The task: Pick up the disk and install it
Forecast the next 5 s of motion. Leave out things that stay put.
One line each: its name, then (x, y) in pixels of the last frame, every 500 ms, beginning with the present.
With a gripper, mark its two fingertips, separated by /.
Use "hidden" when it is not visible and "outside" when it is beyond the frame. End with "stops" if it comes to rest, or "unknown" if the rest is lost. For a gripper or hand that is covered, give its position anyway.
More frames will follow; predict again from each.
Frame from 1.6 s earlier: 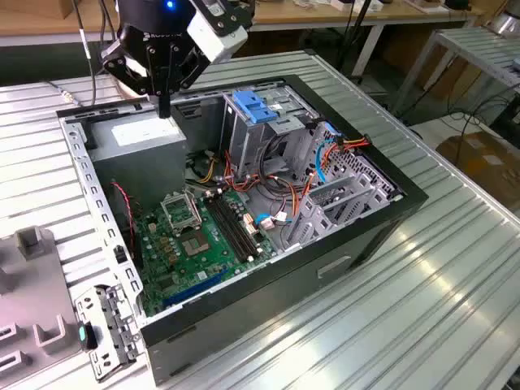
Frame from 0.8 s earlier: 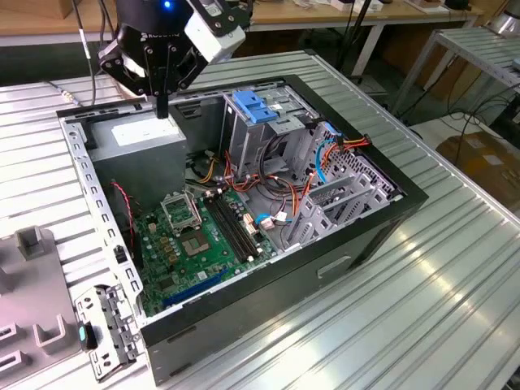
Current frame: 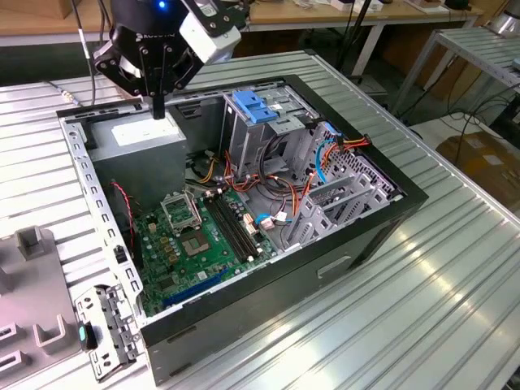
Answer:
gripper: (159, 117)/(159, 117) (156, 118)/(155, 118) (153, 118)/(152, 118) (151, 119)/(150, 119) (148, 119)/(147, 119) (145, 120)/(145, 120) (142, 121)/(141, 121) (139, 121)/(139, 121) (137, 122)/(137, 122) (135, 122)/(135, 122) (132, 123)/(132, 123)

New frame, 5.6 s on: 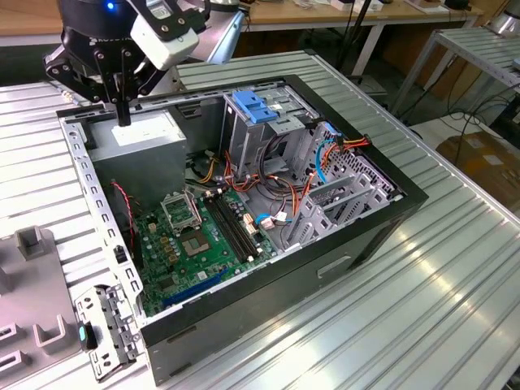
gripper: (126, 124)/(125, 124) (122, 125)/(121, 125) (119, 126)/(119, 126) (117, 126)/(116, 126) (114, 127)/(113, 127) (110, 128)/(110, 128) (106, 129)/(106, 129) (103, 129)/(103, 129) (101, 130)/(100, 130) (98, 130)/(98, 130) (96, 131)/(95, 131)

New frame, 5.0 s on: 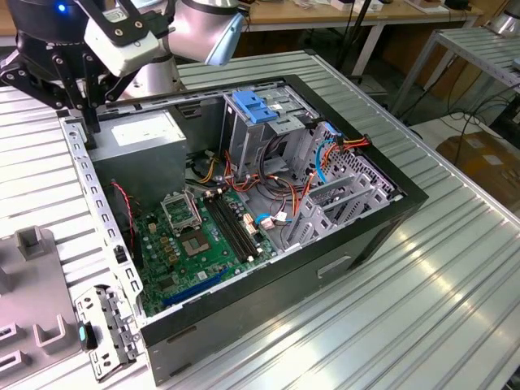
gripper: (96, 131)/(95, 131) (93, 132)/(93, 132) (91, 132)/(91, 132) (89, 133)/(89, 133) (86, 133)/(85, 134) (84, 134)/(83, 134) (81, 135)/(80, 135) (78, 136)/(78, 136) (76, 136)/(75, 136) (73, 137)/(72, 137) (70, 138)/(69, 138)

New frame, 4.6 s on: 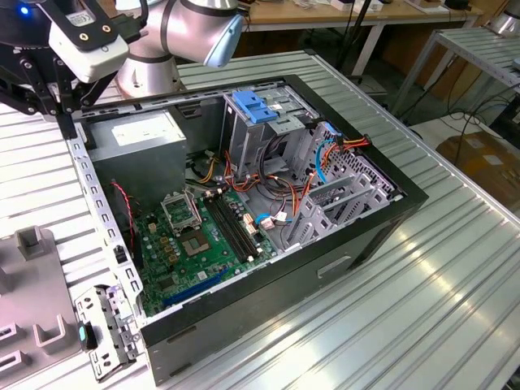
gripper: (72, 137)/(71, 137) (69, 138)/(69, 138) (67, 138)/(66, 139) (64, 139)/(64, 139) (62, 140)/(62, 140) (60, 140)/(60, 140) (57, 141)/(57, 141) (55, 142)/(54, 142) (52, 142)/(52, 142) (50, 143)/(49, 143) (47, 144)/(47, 144)

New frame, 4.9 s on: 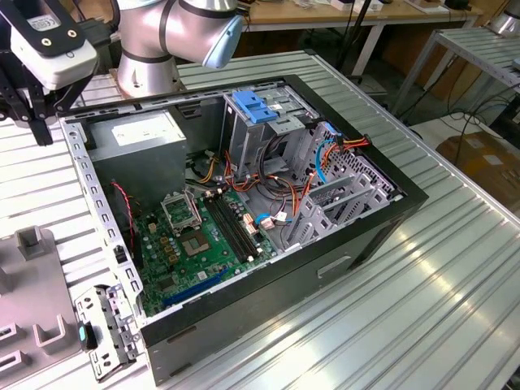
gripper: (48, 143)/(47, 144) (46, 144)/(45, 144) (44, 145)/(43, 145) (42, 145)/(41, 145) (39, 146)/(38, 146) (37, 146)/(36, 147) (34, 147)/(33, 147) (30, 148)/(30, 148) (26, 149)/(25, 149) (23, 150)/(22, 150) (18, 151)/(17, 151)

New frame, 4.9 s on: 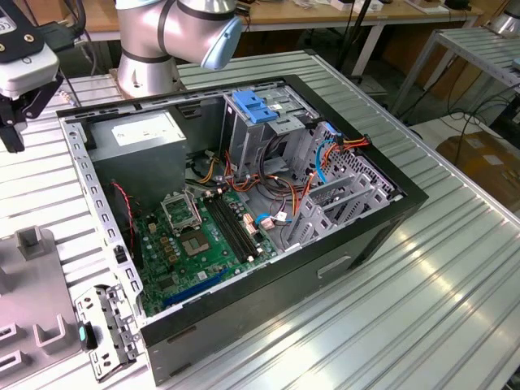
gripper: (19, 151)/(19, 151) (9, 153)/(9, 153) outside outside outside outside outside outside outside stops

